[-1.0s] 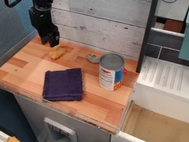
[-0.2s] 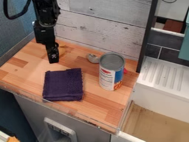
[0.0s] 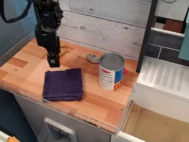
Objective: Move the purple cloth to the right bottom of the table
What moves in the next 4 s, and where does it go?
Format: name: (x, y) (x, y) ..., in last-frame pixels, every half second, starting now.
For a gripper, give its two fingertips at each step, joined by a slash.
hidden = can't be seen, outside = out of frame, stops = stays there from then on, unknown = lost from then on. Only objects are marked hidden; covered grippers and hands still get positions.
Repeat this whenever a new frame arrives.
purple cloth: (63, 85) (63, 85) (60, 83) (54, 79) (48, 75) (38, 70) (25, 63) (24, 64) (23, 65)
black robot gripper: (52, 67)/(57, 66) (55, 82)/(60, 82) (58, 87)/(63, 87) (53, 85)/(57, 85) (47, 83)/(52, 83) (38, 78)/(42, 77) (25, 70)/(30, 70) (21, 70)/(25, 69) (16, 65)/(21, 64)

